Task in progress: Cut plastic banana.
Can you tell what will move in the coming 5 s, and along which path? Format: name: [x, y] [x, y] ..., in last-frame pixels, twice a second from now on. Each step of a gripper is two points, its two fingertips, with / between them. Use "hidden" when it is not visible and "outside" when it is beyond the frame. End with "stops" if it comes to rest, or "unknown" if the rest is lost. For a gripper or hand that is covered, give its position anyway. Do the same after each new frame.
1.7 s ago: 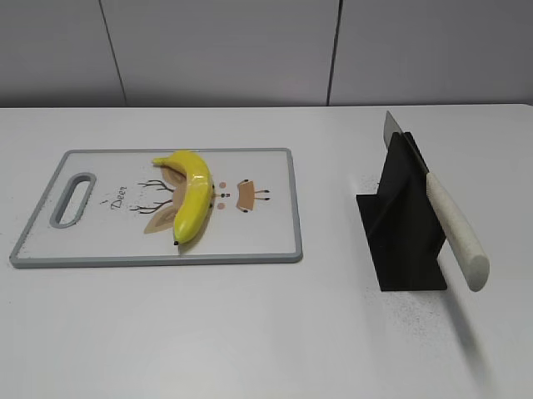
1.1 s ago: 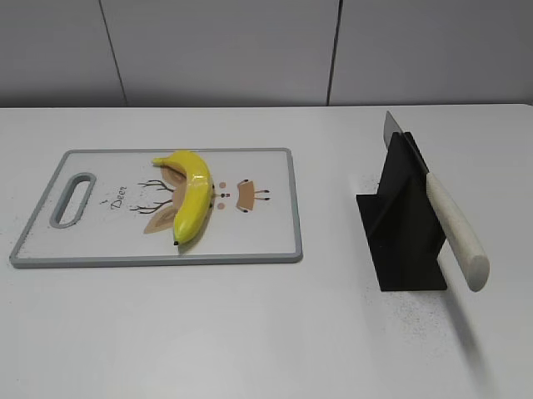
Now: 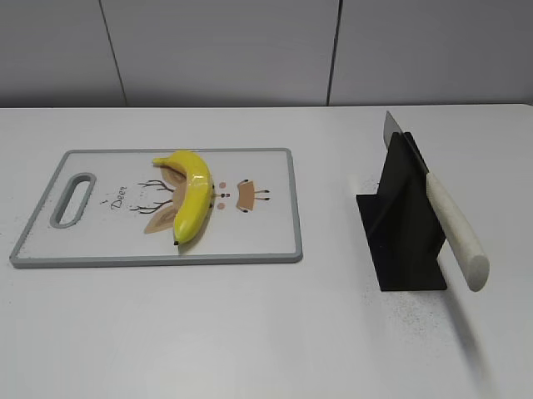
knife with white handle: [434, 193] [434, 193] [434, 193] [434, 193] [434, 193] [441, 184] [448, 175] [441, 135] [416, 54] [343, 32] [257, 72]
robot's left gripper: outside outside outside outside outside outside outside outside outside outside [4, 12]/[17, 67]
robot's right gripper: outside outside outside [463, 223]/[520, 218] [436, 252]/[482, 250] [448, 259]/[466, 260] [454, 249]/[473, 250] [472, 179]/[491, 180] [476, 85]/[491, 80] [417, 63]/[424, 54] [344, 91]/[344, 82]

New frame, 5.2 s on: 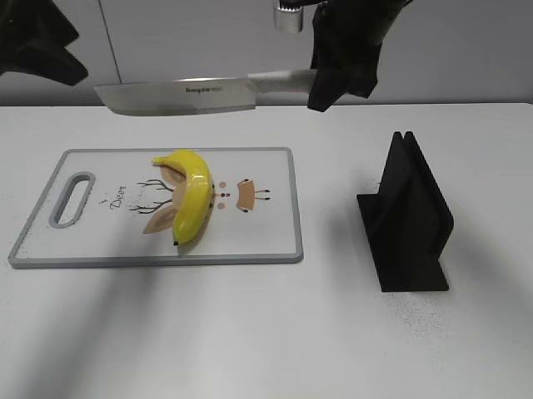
knife with white handle: [223, 91] [217, 101] [214, 108] [222, 131] [228, 153] [221, 121] [214, 107] [227, 70] [282, 15] [331, 46] [379, 84]
robot's left gripper: [64, 30]/[69, 81] [116, 95]/[115, 131] [120, 111]/[120, 113] [142, 157]/[143, 159] [150, 173]/[150, 174] [130, 111]/[131, 113] [133, 53]/[145, 92] outside/[118, 23] outside/[9, 60] outside outside
robot's right gripper: [318, 103]/[317, 94] [302, 121]/[301, 112] [297, 113]/[296, 104] [295, 158]/[294, 149] [295, 174]/[294, 166] [293, 125]/[292, 117] [294, 119]/[293, 111] [294, 98]/[297, 90] [309, 49]/[319, 44] [339, 27]/[353, 26] [405, 109]/[420, 107]

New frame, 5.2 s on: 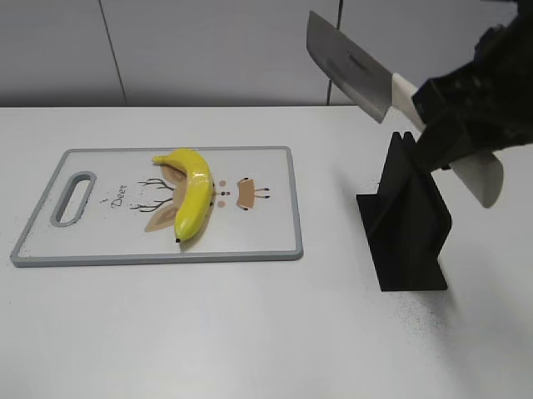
knife with white handle: [401, 103] [428, 123] [455, 142] [472, 162] [455, 179] [453, 178] [455, 178] [455, 175] [459, 167] [448, 186] [442, 195]
robot's right gripper: [423, 156]/[439, 155] [461, 200]/[478, 199] [505, 237]/[524, 238] [492, 215]/[510, 215] [467, 241]/[484, 241] [464, 234]/[481, 234] [463, 240]/[480, 241] [467, 228]/[485, 229] [470, 227]/[488, 228] [459, 244]/[477, 244] [455, 259]/[472, 259]

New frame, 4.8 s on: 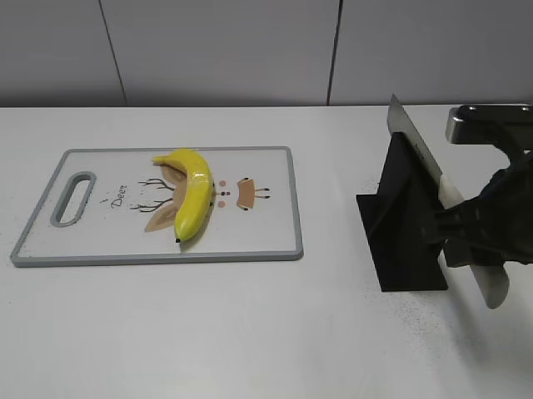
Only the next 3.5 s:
robot's right gripper: [458, 254]/[475, 254] [449, 256]/[467, 256] [421, 231]/[487, 232] [510, 50]/outside outside outside stops

